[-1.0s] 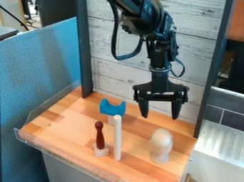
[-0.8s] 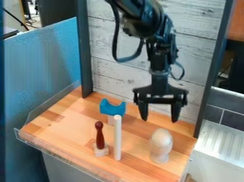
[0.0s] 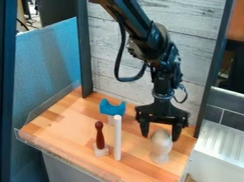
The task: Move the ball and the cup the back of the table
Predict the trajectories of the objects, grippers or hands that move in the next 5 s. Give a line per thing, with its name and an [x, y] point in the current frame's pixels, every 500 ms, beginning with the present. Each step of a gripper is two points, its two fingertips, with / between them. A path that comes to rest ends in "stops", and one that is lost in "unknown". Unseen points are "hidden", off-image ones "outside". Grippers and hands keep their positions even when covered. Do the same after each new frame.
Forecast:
wooden ball in cup: [161, 146] [164, 142] [162, 144] [151, 119] [141, 94] [125, 85] [115, 82] [116, 83] [117, 86] [118, 90] [120, 90]
black robot gripper: [145, 137]/[175, 141] [150, 140]/[177, 144] [149, 142]/[175, 145] [139, 119]/[164, 118] [128, 95]/[153, 90] [113, 87]/[137, 81] [103, 84]/[126, 79] [104, 84]/[128, 80] [107, 87]/[130, 84] [108, 91]/[131, 88] [109, 90]/[132, 88]

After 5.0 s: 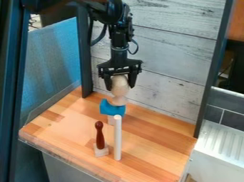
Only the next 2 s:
wooden ball in cup: [120, 90] [129, 97] [143, 109] [150, 114] [152, 112]
black robot gripper: [109, 90]/[132, 88] [118, 97]/[142, 95] [131, 109]/[156, 109] [140, 113]/[164, 114] [143, 112]/[165, 112]

